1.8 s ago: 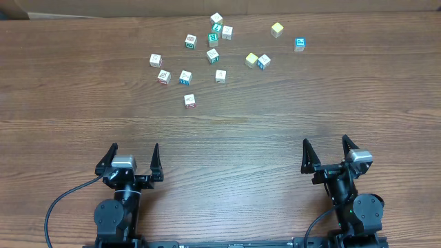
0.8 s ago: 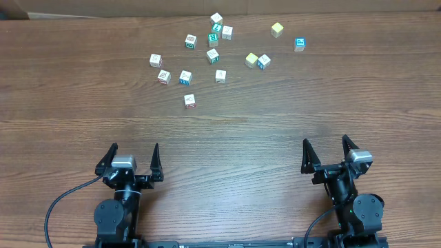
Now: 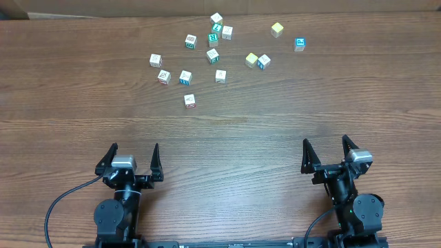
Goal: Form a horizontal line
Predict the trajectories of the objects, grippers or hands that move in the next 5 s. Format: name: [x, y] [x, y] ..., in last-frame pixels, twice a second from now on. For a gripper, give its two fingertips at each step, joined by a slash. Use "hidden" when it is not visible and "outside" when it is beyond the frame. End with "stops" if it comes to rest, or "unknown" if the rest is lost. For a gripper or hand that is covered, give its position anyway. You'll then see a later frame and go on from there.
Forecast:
robot's left gripper: [117, 144]/[155, 145] [117, 144]/[155, 145] [117, 144]/[155, 145] [117, 144]/[155, 145] [104, 134]/[149, 139] [105, 76]/[153, 82] [131, 61]/[167, 55] [154, 63]/[154, 63] [156, 86]/[180, 79] [176, 93]/[197, 89] [180, 104]/[192, 102]

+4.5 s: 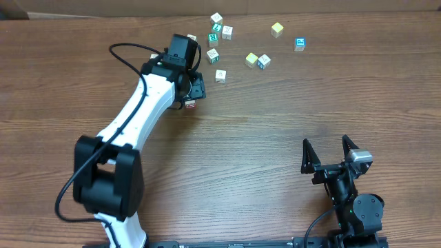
white letter block with red side: [189, 101] hidden hidden hidden hidden hidden hidden [130, 100] [143, 114] [160, 127] [186, 158]
robot's left gripper: [176, 93]/[197, 89] [180, 104]/[192, 102] [180, 100]/[187, 98] [176, 99]/[190, 98] [179, 98]/[187, 97] [179, 96]/[186, 95] [164, 96]/[171, 96] [119, 94]/[127, 92] [137, 112]/[145, 111] [153, 122]/[159, 121] [186, 145]/[191, 145]

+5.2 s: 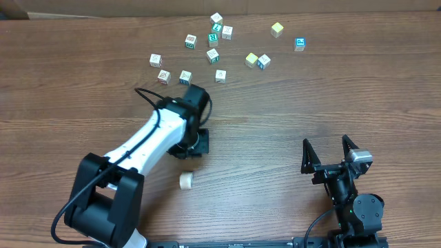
white letter block with red side: [186, 180] [186, 198] [186, 198] [186, 198] [187, 195] [190, 181] [192, 166] stops
robot's left gripper: [193, 155]/[197, 154] [178, 175]/[200, 176] [173, 198]/[192, 197] [176, 200]/[190, 199] [182, 195]/[190, 195] [184, 177]/[193, 177] [184, 163]/[194, 163] [183, 164]/[194, 164] [185, 166]/[194, 166] [182, 167]/[197, 166] [180, 131]/[197, 129]

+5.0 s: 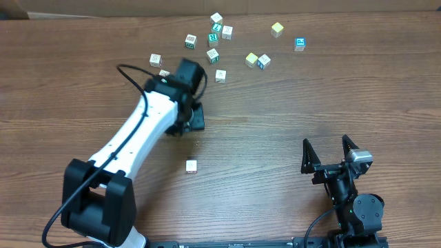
robot's left gripper: [180, 131]/[197, 129] [168, 86]/[185, 81] [159, 67]/[181, 64] [152, 67]/[175, 66] [150, 69]/[172, 68] [154, 76]/[172, 75] [156, 76]/[170, 75] [158, 82]/[166, 82] [153, 98]/[166, 98] [156, 83]/[166, 83] [156, 84]/[166, 83]

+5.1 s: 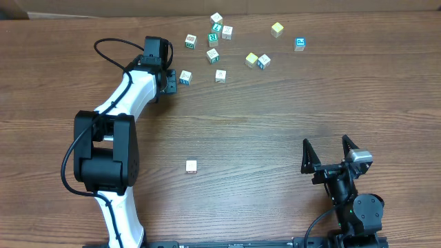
white letter block with blue face: hidden hidden hidden [164, 152] [169, 159] [175, 169] stops
robot's left gripper: [156, 83]/[166, 83] [157, 83]/[164, 83] [147, 85]/[154, 83] [153, 134]/[159, 132] [167, 162]/[174, 161] [168, 162]/[176, 161] [167, 163]/[178, 161] [161, 171]/[161, 171] [165, 187]/[165, 187] [171, 185]/[171, 185] [173, 181]/[173, 181]

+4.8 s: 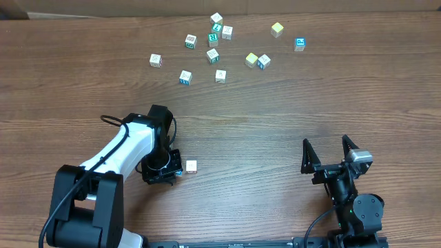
robot's left gripper: [172, 182]/[172, 182] [175, 182]/[176, 182] [177, 180]/[177, 180] [179, 182]/[179, 182] [164, 180]/[165, 180] [168, 166]/[168, 166] [171, 167]/[171, 167] [171, 163]/[171, 163] [172, 161]/[172, 161] [161, 155]/[162, 154] [118, 129]/[122, 126]

